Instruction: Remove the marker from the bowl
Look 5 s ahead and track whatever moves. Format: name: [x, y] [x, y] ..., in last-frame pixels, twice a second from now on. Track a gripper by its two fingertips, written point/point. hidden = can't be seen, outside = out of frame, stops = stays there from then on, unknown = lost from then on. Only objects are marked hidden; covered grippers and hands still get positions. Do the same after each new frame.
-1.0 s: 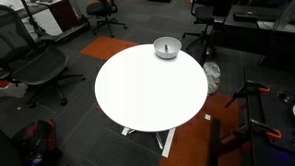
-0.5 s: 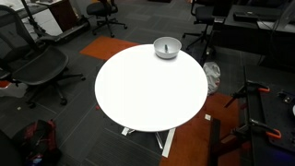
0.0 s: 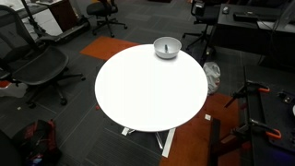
teal marker: [166, 49] [166, 49] [166, 49] [166, 49] [166, 49] [166, 49] [166, 49] [166, 49] [166, 49] [167, 49] [167, 43]
gripper: [213, 2]/[199, 14] outside/[177, 4] [183, 14]/[165, 15] [177, 28]/[161, 28] [176, 34]/[161, 34] [176, 41]/[162, 42] [175, 44]/[161, 45] [174, 46]/[161, 47] [172, 51]/[164, 52] [169, 52]/[166, 52] [169, 44]/[166, 44]

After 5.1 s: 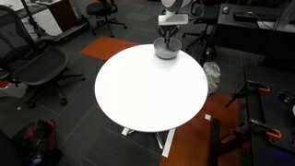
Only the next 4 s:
teal marker: [167, 42] [165, 35] [149, 41] [137, 50] [133, 58] [128, 66] [126, 72] [128, 73] [130, 72]
gripper: [169, 42]/[166, 42] [166, 35]/[162, 35] [148, 38]/[144, 38] [137, 55]/[133, 55] [130, 62]/[127, 62] [126, 64]/[123, 65] [126, 72]/[123, 72] [127, 68]/[117, 70] [135, 52]/[118, 55]

